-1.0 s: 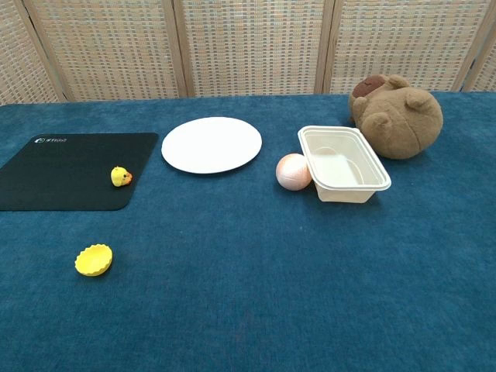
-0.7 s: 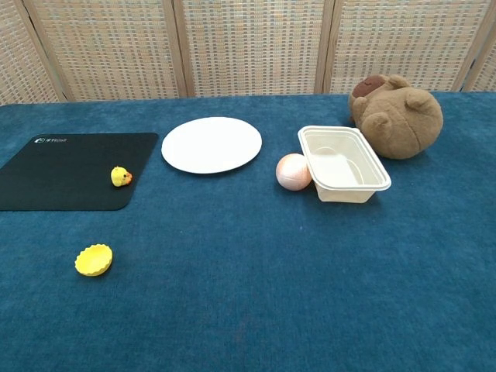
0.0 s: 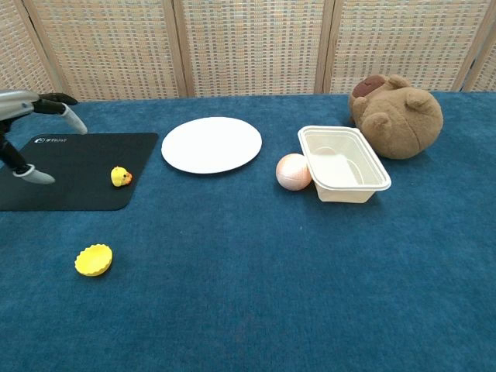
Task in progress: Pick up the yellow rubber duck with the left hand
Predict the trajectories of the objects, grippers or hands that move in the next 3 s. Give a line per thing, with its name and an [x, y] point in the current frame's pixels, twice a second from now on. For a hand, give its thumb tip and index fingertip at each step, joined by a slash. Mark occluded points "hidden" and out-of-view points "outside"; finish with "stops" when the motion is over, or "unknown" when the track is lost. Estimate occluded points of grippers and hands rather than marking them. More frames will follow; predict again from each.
yellow rubber duck: [121, 177] [121, 177] [121, 177] [119, 171] [107, 160] [74, 219] [77, 247]
left robot hand: [53, 181]/[85, 132] [119, 177]/[133, 158] [117, 182]/[129, 167] [115, 177]/[125, 164] [102, 168]/[116, 152] [63, 228]/[86, 209] [66, 256]/[91, 238]

